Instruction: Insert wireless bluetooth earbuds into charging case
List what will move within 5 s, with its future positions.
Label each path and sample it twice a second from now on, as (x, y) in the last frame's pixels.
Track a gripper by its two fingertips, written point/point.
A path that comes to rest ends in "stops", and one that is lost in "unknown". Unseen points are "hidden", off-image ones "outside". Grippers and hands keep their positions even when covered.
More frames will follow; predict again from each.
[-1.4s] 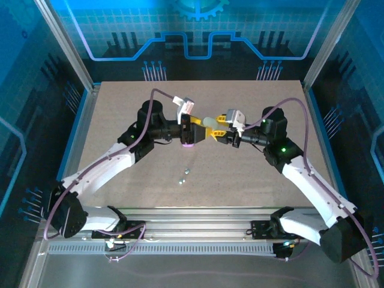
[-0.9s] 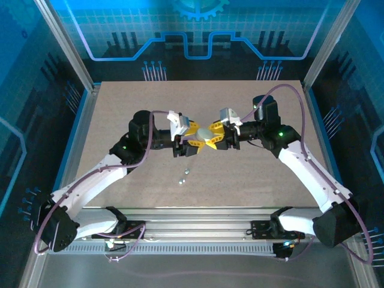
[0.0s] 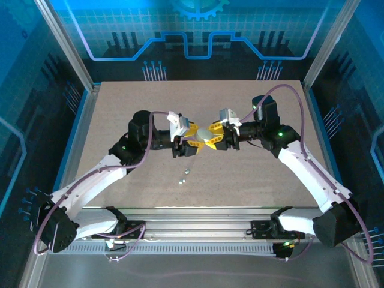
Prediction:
robot's right gripper: (207, 140)/(207, 132) (207, 139)/(207, 132) (207, 141)/(207, 130) (208, 138)/(208, 128) (209, 132)/(211, 122) (210, 125)/(214, 115) (211, 130)/(214, 119) (211, 128)/(213, 121) (209, 128)/(209, 124) stops

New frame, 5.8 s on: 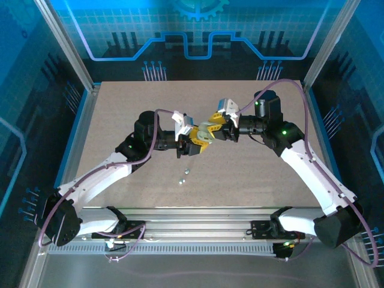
pale green charging case: (206, 133) (203, 131) (198, 127) (192, 123) (186, 121) (180, 120) stops
pale green earbud: (187, 172) (187, 172) (187, 172) (187, 172) (187, 172) (187, 172) (187, 172) (188, 172) (193, 175) stops
robot's left gripper: (207, 134)/(208, 143) (204, 133)/(206, 141) (197, 127)/(200, 135) (193, 123)/(197, 131) (186, 120)/(191, 128) (180, 119)/(186, 128) stops
robot's right gripper: (207, 127)/(210, 120) (210, 128)/(214, 115) (228, 114)/(236, 110) (222, 130)/(229, 130) (201, 155)/(207, 156) (185, 168)/(194, 168) (183, 169)/(191, 168) (188, 168)/(194, 166) (193, 170)/(199, 168) (195, 170)/(202, 168) (190, 172)/(198, 170)

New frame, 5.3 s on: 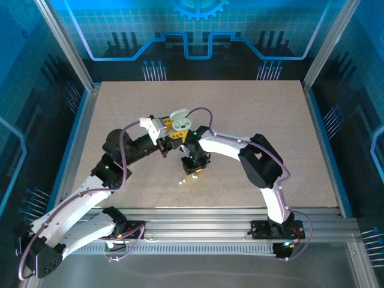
pale green charging case: (181, 121) (181, 121) (181, 121) (183, 121) (187, 122) (192, 124) (194, 125) (195, 125) (197, 124) stops
pale green earbud: (194, 176) (195, 176) (195, 175) (201, 158) (208, 140) (210, 136) (211, 132) (211, 128) (206, 127) (201, 127) (198, 127)
robot's left gripper: (181, 120)/(186, 129) (181, 120)/(186, 129) (181, 120)/(186, 129) (182, 121)/(188, 129) (187, 121)/(192, 129) (191, 124)/(196, 131) (193, 125)/(198, 132) (196, 126)/(200, 133) (197, 123)/(202, 131) stops
robot's right gripper: (189, 173)/(196, 171) (191, 176)/(196, 174) (192, 175)/(195, 174) (200, 151)/(203, 152) (206, 137)/(206, 139) (209, 132)/(210, 134) (211, 125)/(211, 126) (210, 122)/(210, 124) (206, 122)/(207, 123) (199, 121)/(200, 122) (197, 122)/(198, 123)

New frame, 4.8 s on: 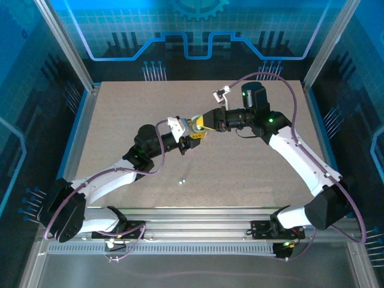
pale green charging case: (199, 124) (199, 124) (199, 124) (199, 125) (199, 125) (199, 125) (199, 125) (199, 125) (198, 122) (192, 120) (184, 119)
pale green earbud: (199, 127) (196, 128) (196, 128) (196, 128) (196, 129) (196, 129) (196, 129) (197, 129) (196, 126) (189, 123) (182, 122)
robot's left gripper: (200, 124)/(204, 131) (200, 123)/(204, 131) (200, 123)/(204, 131) (200, 124)/(204, 132) (200, 124)/(204, 132) (200, 125)/(205, 132) (200, 125)/(205, 132) (200, 125)/(205, 132) (199, 122)/(204, 129) (192, 119)/(197, 127) (183, 118)/(189, 126)
robot's right gripper: (197, 121)/(199, 122) (195, 123)/(197, 124) (195, 122)/(197, 123) (195, 122)/(198, 123) (194, 123)/(197, 124) (194, 124)/(199, 125) (194, 124)/(198, 125) (196, 124)/(200, 125) (205, 120)/(211, 120) (226, 126)/(233, 128) (213, 147)/(221, 149)

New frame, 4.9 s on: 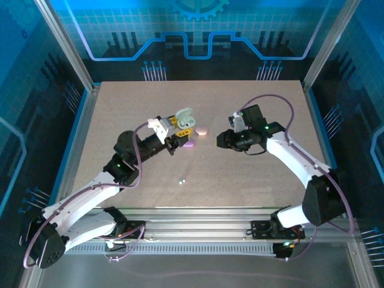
pale green charging case: (185, 119) (179, 118) stops
pale green earbud: (183, 122) (178, 121) stops
pale green earbud: (182, 181) (182, 181) (182, 181) (182, 181) (184, 181) (187, 179) (191, 176) (194, 173) (191, 174) (188, 174) (183, 175)
robot's left gripper: (185, 118)/(191, 126) (179, 116)/(185, 124) stops
robot's right gripper: (217, 143)/(224, 146) (199, 159)/(206, 160) (179, 172)/(187, 171) (175, 180)/(183, 176) (181, 180)/(187, 176) (194, 175)/(200, 172) (191, 168)/(199, 166) (190, 170)/(198, 168) (188, 172)/(195, 171) (185, 173)/(192, 172) (179, 172)/(185, 171)

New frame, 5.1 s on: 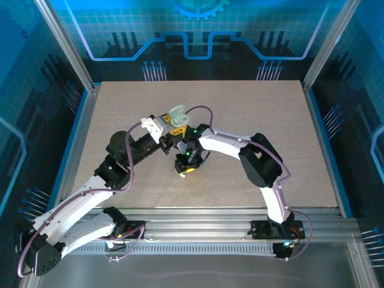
pale green charging case: (179, 117) (179, 117) (178, 117) (179, 117) (181, 117) (184, 119) (195, 123) (199, 127) (201, 130) stops
pale green earbud: (176, 121) (176, 121) (176, 121) (177, 121) (179, 121) (183, 122) (192, 126) (196, 130) (198, 133) stops
pale green earbud: (182, 175) (183, 175) (183, 175) (186, 173) (193, 168) (201, 160) (214, 141) (213, 136) (208, 134) (205, 134) (203, 134)
robot's left gripper: (178, 116)/(184, 124) (178, 116)/(184, 124) (178, 116)/(184, 124) (178, 116)/(184, 124) (178, 116)/(184, 124) (183, 118)/(190, 125) (195, 122)/(200, 130) (200, 127)/(204, 135) (202, 130)/(206, 138) stops
robot's right gripper: (179, 172)/(186, 171) (178, 173)/(185, 170) (180, 174)/(185, 172) (179, 174)/(184, 172) (181, 173)/(184, 173) (202, 155)/(205, 155) (215, 133)/(217, 134) (211, 127)/(214, 127) (207, 127)/(209, 127) (204, 127)/(206, 127) (203, 128)/(206, 128)

